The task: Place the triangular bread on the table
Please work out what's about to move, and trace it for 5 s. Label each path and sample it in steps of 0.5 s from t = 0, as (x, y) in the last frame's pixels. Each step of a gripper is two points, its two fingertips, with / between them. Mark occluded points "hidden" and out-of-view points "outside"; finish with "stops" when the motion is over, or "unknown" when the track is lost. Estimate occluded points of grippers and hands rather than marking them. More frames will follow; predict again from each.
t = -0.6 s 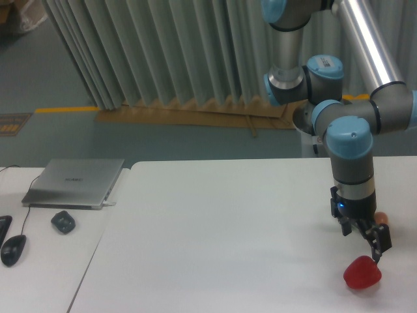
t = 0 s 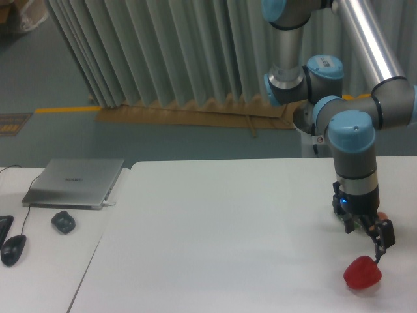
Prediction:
gripper: (384, 252)/(355, 231) outside/(397, 214) outside outside outside outside outside outside outside outside outside

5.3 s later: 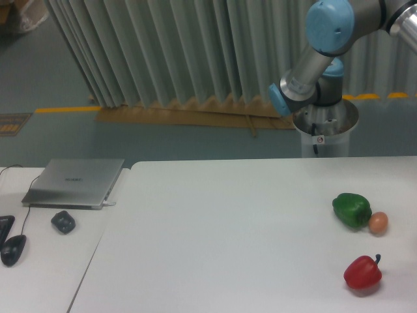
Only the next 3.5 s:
golden triangular bread: hidden hidden hidden hidden (407, 243) (414, 257) (414, 267) (404, 268)
gripper: outside outside outside outside outside/(410, 224) outside outside outside/(400, 237)

